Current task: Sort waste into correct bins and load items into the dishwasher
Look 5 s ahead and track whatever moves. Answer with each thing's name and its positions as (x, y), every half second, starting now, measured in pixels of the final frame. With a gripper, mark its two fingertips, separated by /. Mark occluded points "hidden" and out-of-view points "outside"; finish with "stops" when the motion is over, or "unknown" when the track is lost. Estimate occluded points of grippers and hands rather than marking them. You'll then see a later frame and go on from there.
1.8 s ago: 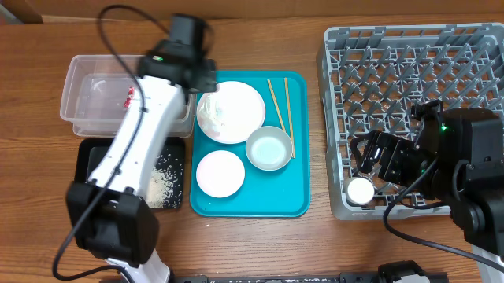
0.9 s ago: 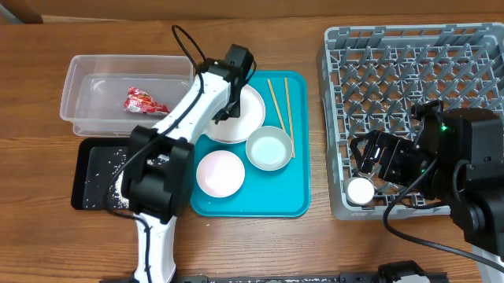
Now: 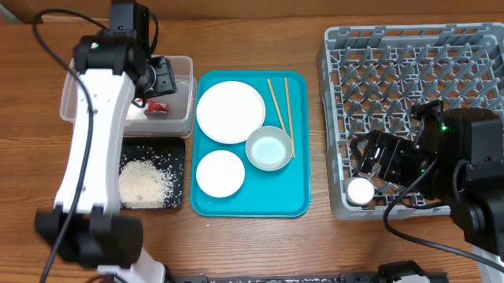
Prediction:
crumpled white napkin: (131, 111) hidden hidden hidden (121, 108) stops
pale grey bowl: (269, 148) (269, 148) (269, 148) (269, 148) (269, 148) (269, 148) (269, 148) (269, 148) (269, 148) (269, 148) (279, 139)
robot's left gripper: (141, 92)/(169, 86) (159, 125)/(216, 136) (153, 105)/(213, 118) (118, 134)/(174, 142) (124, 170)/(172, 171) (143, 176)/(184, 176) stops
robot's right gripper: (353, 144)/(394, 156) (353, 144)/(394, 156) (353, 144)/(394, 156) (353, 144)/(394, 155) (352, 144)/(393, 155) (353, 144)/(394, 155) (353, 144)/(394, 155) (350, 133)/(388, 146) (283, 160)/(312, 161) (285, 155)/(300, 156) (304, 151)/(304, 151)

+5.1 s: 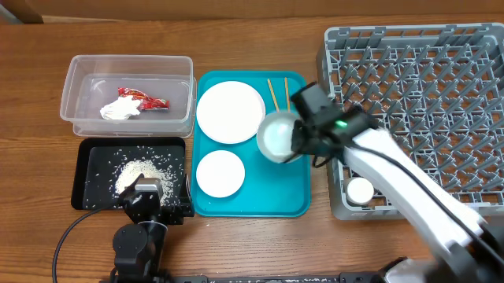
pale grey bowl: (282, 137) (378, 98) (417, 105) (439, 116) (429, 113) (432, 112) (431, 114) (413, 121) (394, 127) stops
small pink bowl: (220, 174) (220, 174) (220, 174) (220, 174) (220, 174) (220, 174) (220, 174) (220, 174) (220, 174) (222, 174) (249, 165)
robot's right gripper: (309, 140)/(310, 140) (418, 114)/(418, 114) (470, 123)/(470, 123) (449, 129)/(450, 129) (433, 121)/(433, 121) (457, 124)/(457, 124) (443, 123)/(443, 123) (399, 118)/(415, 118) (303, 130)/(327, 129) (240, 170)/(261, 168) (257, 173)/(257, 173)

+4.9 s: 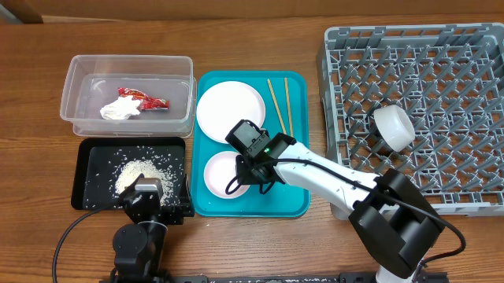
small pink bowl: (228, 175) (337, 128) (450, 95) hidden (475, 112) (454, 112) (431, 112) (427, 115) stops
wooden chopstick: (280, 117) (280, 117) (280, 117) (280, 117) (280, 117) (280, 117) (280, 117) (280, 117) (280, 118) (284, 126) (330, 93)
robot's right gripper: (253, 174)/(253, 174) (321, 127)/(321, 127) (487, 120)/(487, 120) outside (495, 123)/(495, 124) (474, 114)/(483, 115) (383, 95)/(404, 93) (287, 121)/(303, 118) (280, 131)/(290, 129) (290, 139)/(290, 139) (338, 92)/(338, 92)

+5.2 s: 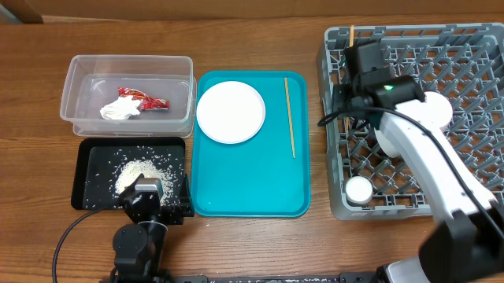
pale pink plate: (231, 112) (231, 112) (231, 112) (231, 112) (231, 112) (231, 112) (231, 112) (249, 104) (296, 84) (342, 64) (372, 60)
wooden chopstick: (290, 118) (290, 118) (290, 118) (291, 122) (324, 72) (347, 90) hidden hidden hidden hidden hidden
robot's right gripper: (349, 104)/(349, 104) (317, 110)/(333, 109) (287, 118)/(301, 116) (296, 133)/(296, 133) (332, 89)/(332, 89) (341, 114)/(356, 113) (264, 107)/(283, 105) (265, 118)/(274, 117) (277, 117)/(277, 117) (376, 84)/(376, 84) (455, 65)/(455, 65)

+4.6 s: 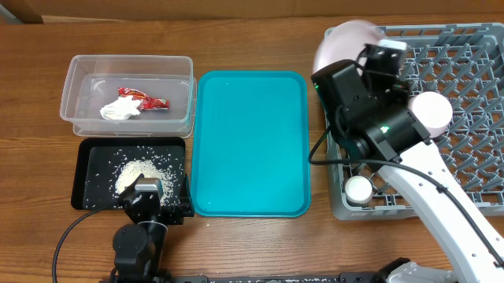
pale pink plate: (351, 60) (377, 60) (398, 61) (396, 66) stops
robot's right gripper: (400, 79)/(400, 79) (452, 64)/(452, 64) (420, 61)/(424, 60) (361, 59)/(387, 55) (273, 145)/(320, 121) (310, 154)/(362, 133) (414, 132)/(479, 133) (379, 148)/(429, 147) (368, 159)/(412, 160) (374, 155)/(418, 158) (374, 155)/(418, 158)

